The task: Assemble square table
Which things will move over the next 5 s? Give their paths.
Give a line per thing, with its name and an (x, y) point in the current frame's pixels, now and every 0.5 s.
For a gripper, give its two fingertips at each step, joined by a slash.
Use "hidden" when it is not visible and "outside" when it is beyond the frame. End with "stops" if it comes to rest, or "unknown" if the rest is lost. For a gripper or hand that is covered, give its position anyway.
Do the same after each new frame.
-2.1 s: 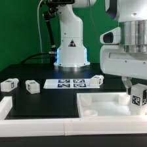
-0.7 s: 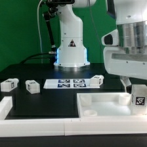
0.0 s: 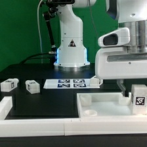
white square tabletop: (113, 106) (113, 106) (112, 105) (113, 102) (110, 106) stops
white tagged table leg: (139, 100) (139, 100) (139, 99) (139, 101) (135, 100) stops
gripper: (130, 96)/outside (134, 96)/(146, 97) (134, 95)/(143, 99) (139, 94)/(140, 99) (139, 92)/(138, 102) (137, 72)/(136, 82) (136, 73)/(135, 83) (126, 64)/(129, 71) (119, 64)/(133, 68) (102, 71)/(120, 72) (99, 73)/(118, 74)

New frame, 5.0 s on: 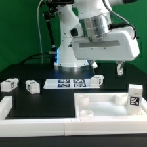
white tagged table leg: (96, 81) (96, 81) (96, 81) (96, 81) (96, 81) (96, 81) (96, 81) (95, 81) (95, 78) (94, 69) (91, 61)
gripper: (99, 73)/(118, 74) (89, 74)/(105, 76) (86, 74)/(102, 77) (87, 76)/(102, 79) (89, 77)/(105, 78) (89, 78)/(105, 79) (89, 81)/(104, 82) (92, 81)/(99, 82) (92, 81)/(99, 81) (91, 65)/(99, 64) (86, 67)/(94, 66)

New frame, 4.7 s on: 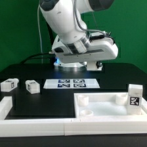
white tagged table leg: (94, 65) (88, 58) (89, 61) (83, 59) (85, 63) (80, 69) (69, 71) (84, 84) (89, 92) (87, 95) (85, 97)
gripper: (90, 67)/(98, 67) (85, 59)/(94, 58) (82, 61)/(92, 60) (80, 49)/(92, 47) (84, 63)/(95, 62) (78, 66)/(91, 66) (63, 66)/(76, 66) (80, 80)/(93, 80) (83, 88)/(96, 88) (79, 91)/(92, 91) (79, 94)/(92, 94)

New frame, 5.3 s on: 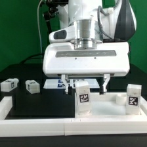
white square tabletop: (109, 105) (109, 105) (109, 105) (109, 105) (109, 105) (110, 105) (112, 106) stops
white tagged table leg: (133, 99) (133, 99) (133, 99) (133, 99) (133, 99) (134, 99) (138, 99) stops
white tagged table leg: (84, 97) (84, 97) (84, 97) (85, 97) (85, 98) (86, 98) (88, 99) (90, 99) (91, 99) stops
gripper: (72, 94)/(99, 94) (71, 94)/(100, 94) (75, 85)/(104, 83) (78, 89)/(107, 85) (70, 92)/(98, 89) (76, 92)/(93, 90) (79, 92)/(90, 92) (83, 91)/(86, 94) (92, 90)/(108, 93) (81, 92)/(108, 93) (79, 95)/(102, 95)

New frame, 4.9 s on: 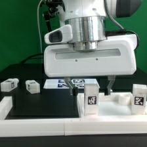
gripper: (77, 95)/(104, 95) (84, 95)/(95, 96) (85, 94)/(90, 97) (86, 93)/(92, 98) (83, 94)/(106, 97) (82, 94)/(109, 94) (86, 94)/(98, 95) (91, 93)/(96, 97) (90, 92)/(97, 99) (81, 95)/(104, 98) (78, 98)/(106, 97)

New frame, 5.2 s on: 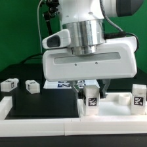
gripper: (80, 98)/(103, 98) (83, 98)/(94, 99) (86, 95)/(88, 100) (88, 95)/(85, 100) (90, 93)/(83, 103) (97, 81)/(91, 90) (99, 77)/(93, 85) (107, 73)/(103, 79) (112, 73)/(112, 80) (109, 74)/(112, 82) (110, 75)/(115, 82)

